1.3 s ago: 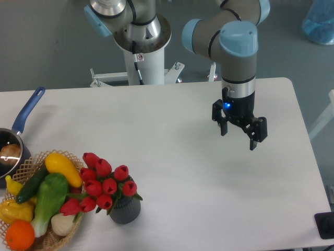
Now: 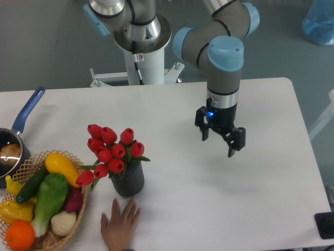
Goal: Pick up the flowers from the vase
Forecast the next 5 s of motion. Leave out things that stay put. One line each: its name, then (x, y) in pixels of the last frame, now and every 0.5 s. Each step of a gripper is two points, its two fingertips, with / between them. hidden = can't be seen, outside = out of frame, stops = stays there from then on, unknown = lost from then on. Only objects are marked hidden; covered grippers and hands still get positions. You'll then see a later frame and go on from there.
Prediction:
red tulip bouquet: (112, 158) (112, 158) (112, 158) (112, 158) (112, 163) (118, 171) (127, 167) (137, 156) (150, 145) (179, 124) (210, 123)
gripper: (230, 154)/(206, 139) (197, 166)/(171, 149) (172, 165)/(145, 145) (149, 168)/(125, 145) (137, 171)/(116, 148) (125, 162)/(125, 162) (128, 157)/(128, 157) (136, 146)/(136, 146) (145, 137)/(145, 137) (170, 119)/(170, 119) (203, 105)/(203, 105)

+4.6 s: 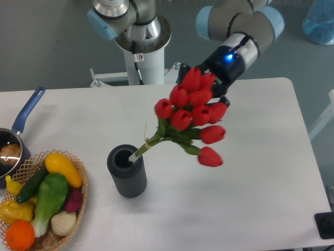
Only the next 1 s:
red tulip bouquet: (187, 119) (217, 124) (247, 128)
gripper: (176, 114)/(176, 114) (214, 106)/(214, 106) (237, 127)/(237, 127)

